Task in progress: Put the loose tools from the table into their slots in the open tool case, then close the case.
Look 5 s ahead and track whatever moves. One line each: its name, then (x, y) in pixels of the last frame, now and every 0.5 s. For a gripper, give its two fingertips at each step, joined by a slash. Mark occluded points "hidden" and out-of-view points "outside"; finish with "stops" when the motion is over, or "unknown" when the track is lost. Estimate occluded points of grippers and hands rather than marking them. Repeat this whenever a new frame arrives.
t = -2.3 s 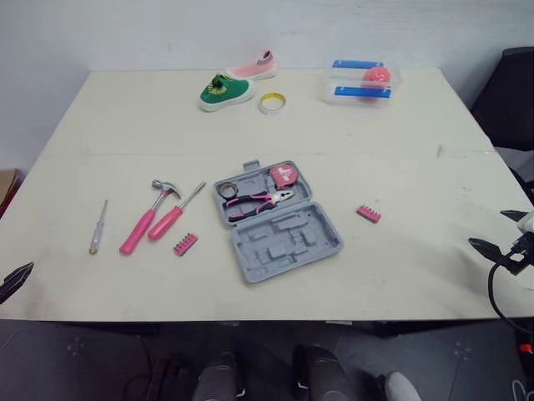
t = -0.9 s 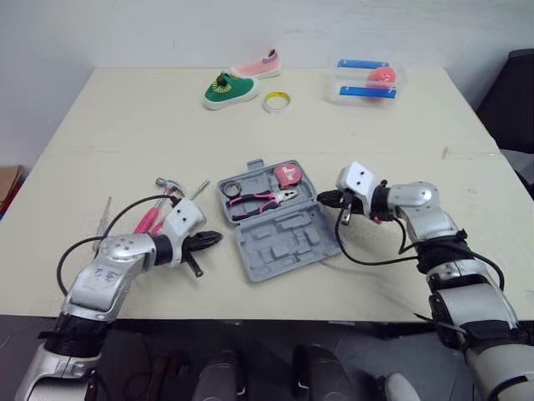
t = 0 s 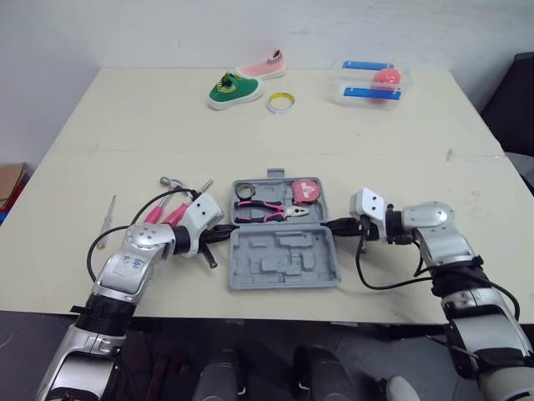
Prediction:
grey tool case: (281, 233) (284, 244) (285, 248) (285, 249) (285, 249) (285, 248) (285, 248) (286, 248) (290, 248) stops
clear tester screwdriver: (106, 223) (102, 225) (100, 227) (99, 227) (98, 228) (99, 228) (100, 227) (123, 224) (232, 218) (286, 248) (281, 246)
left gripper: (237, 226)/(239, 229) (223, 240)/(226, 244) (175, 244)/(186, 249) (103, 239)/(128, 248) (31, 234)/(70, 247) (64, 229)/(102, 236) (92, 226)/(123, 228) (123, 229)/(126, 232) (227, 215)/(228, 224) (270, 246)/(272, 253) (267, 244)/(270, 250)
right gripper: (321, 223)/(322, 226) (346, 236)/(346, 240) (372, 234)/(367, 244) (400, 221)/(386, 244) (427, 208)/(406, 243) (390, 201)/(374, 244) (360, 197)/(350, 246) (364, 204)/(353, 252) (380, 214)/(368, 258) (382, 221)/(369, 263) (377, 219)/(362, 260)

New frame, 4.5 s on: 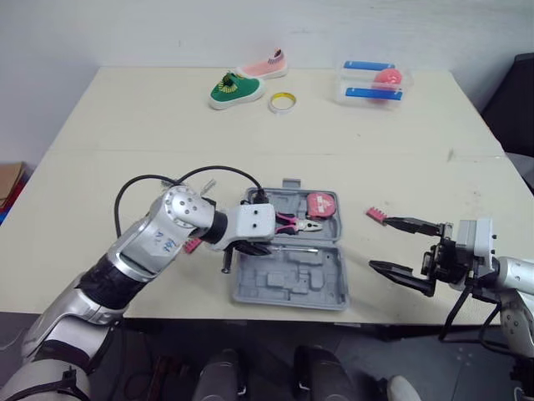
grey tool case: (291, 248) (290, 246) (290, 246) (290, 245) (290, 244) (289, 245) (287, 246) (288, 246) (285, 247) (282, 247) (280, 246)
clear tester screwdriver: (286, 248) (281, 246) (283, 245) (285, 244) (285, 243) (282, 245) (279, 246) (278, 246) (275, 248) (273, 248) (271, 247)
pink-handled hammer: (158, 213) (159, 212) (160, 212) (160, 212) (161, 212) (160, 215) (159, 217) (158, 217) (154, 219) (151, 219) (148, 220)
pink-handled screwdriver: (184, 210) (185, 210) (186, 210) (186, 210) (187, 211) (186, 212) (184, 214) (184, 214) (180, 216) (178, 217) (175, 217)
left gripper: (270, 246)/(272, 253) (267, 244)/(270, 250) (286, 226)/(287, 239) (300, 216)/(299, 232) (290, 236)/(290, 241) (287, 239)/(288, 244) (285, 242)/(285, 246) (143, 208)/(169, 240) (0, 252)/(24, 267) (60, 233)/(89, 248) (104, 220)/(134, 235)
right gripper: (382, 221)/(369, 263) (377, 219)/(362, 260) (377, 222)/(363, 264) (377, 225)/(363, 267) (379, 227)/(365, 268) (382, 228)/(368, 268) (385, 229)/(370, 268) (433, 223)/(412, 261) (478, 243)/(451, 274) (423, 219)/(402, 257) (388, 202)/(371, 246)

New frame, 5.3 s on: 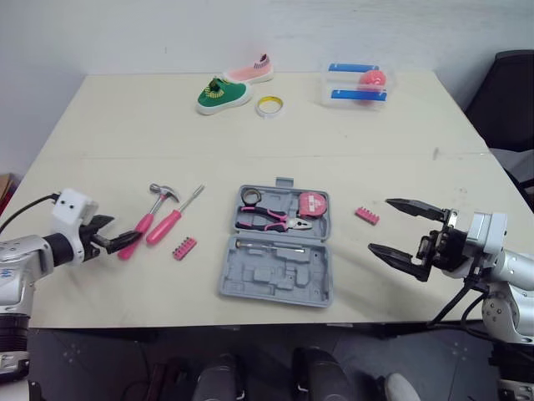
pink-handled hammer: (146, 221) (148, 221) (146, 195) (144, 170) (265, 223) (283, 262) stops
pink-handled screwdriver: (173, 217) (175, 216) (178, 215) (180, 213) (180, 213) (182, 212) (182, 212) (183, 212) (183, 213) (183, 214) (186, 217)
left gripper: (115, 217)/(143, 232) (128, 219)/(156, 234) (131, 198)/(151, 210) (134, 178)/(147, 185) (249, 220)/(244, 241) (269, 251)/(266, 267) (277, 240)/(274, 256) (285, 229)/(282, 245) (286, 234)/(284, 247) (283, 251)/(282, 257) (284, 256)/(283, 261)
right gripper: (385, 200)/(368, 246) (381, 193)/(363, 239) (377, 200)/(361, 248) (373, 207)/(360, 256) (381, 226)/(372, 274) (377, 241)/(372, 290) (377, 242)/(370, 290) (377, 242)/(369, 289) (379, 243)/(369, 289) stops

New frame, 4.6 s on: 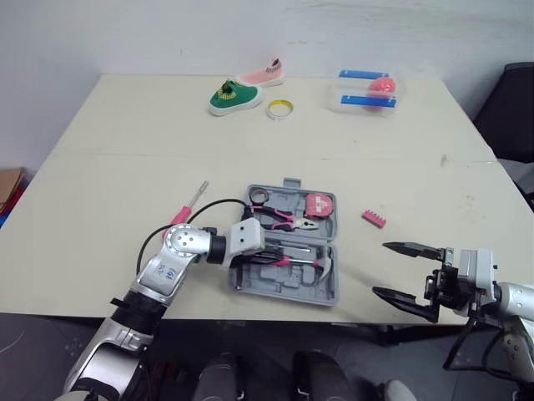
pink bit holder: hidden hidden hidden hidden (189, 247) (185, 248) (185, 248) (186, 248) (187, 247) (192, 247) (215, 255)
left gripper: (283, 254)/(282, 259) (284, 257)/(283, 262) (285, 260)/(285, 265) (142, 231)/(166, 246) (34, 230)/(72, 248) (49, 246)/(83, 264) (133, 235)/(160, 258) (156, 238)/(176, 256) (179, 242)/(193, 255) (188, 242)/(200, 253) (213, 249)/(219, 261)
right gripper: (382, 245)/(372, 289) (383, 245)/(372, 289) (383, 245)/(372, 288) (436, 235)/(416, 272) (483, 235)/(454, 265) (470, 230)/(441, 260) (409, 210)/(388, 248) (389, 208)/(372, 250) (370, 206)/(355, 251) (357, 212)/(346, 258) (352, 224)/(347, 274)

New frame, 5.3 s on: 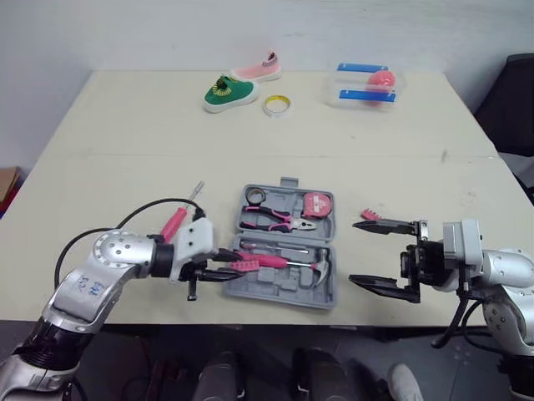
left gripper: (243, 257)/(245, 274) (241, 262)/(243, 277) (243, 260)/(246, 275) (249, 252)/(251, 274) (251, 244)/(251, 267) (244, 261)/(244, 265) (244, 265)/(244, 269) (194, 227)/(204, 253) (202, 220)/(212, 253) (209, 214)/(220, 254) (216, 209)/(228, 256)
right gripper: (352, 226)/(349, 277) (347, 237)/(347, 288) (355, 246)/(354, 296) (359, 253)/(359, 304) (359, 254)/(359, 304) (360, 256)/(360, 305) (360, 254)/(360, 302) (431, 234)/(411, 267) (411, 222)/(392, 252) (391, 210)/(374, 237) (375, 201)/(359, 225)

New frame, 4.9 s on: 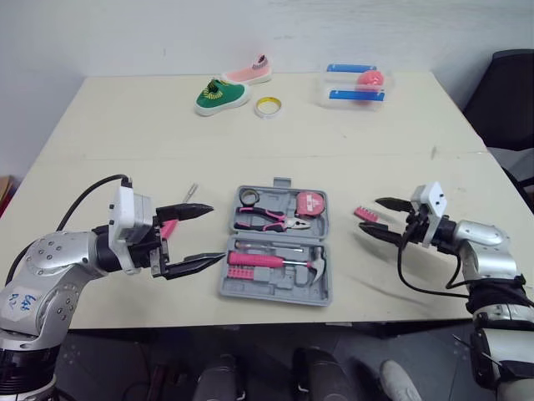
pink bit holder: (365, 215) (367, 215) (368, 216) (367, 216) (346, 212) (312, 244) (288, 272) (284, 275) stops
left gripper: (214, 208)/(226, 254) (223, 215)/(233, 263) (232, 222)/(241, 271) (236, 227)/(243, 277) (229, 228)/(233, 281) (223, 240)/(225, 292) (220, 249)/(223, 300) stops
right gripper: (375, 200)/(359, 225) (377, 204)/(361, 227) (378, 207)/(363, 230) (374, 213)/(366, 225) (351, 208)/(348, 221) (317, 238)/(318, 252) (292, 263)/(295, 279) (287, 265)/(289, 280) (286, 261)/(287, 275) (285, 257)/(285, 271) (285, 268)/(286, 272)

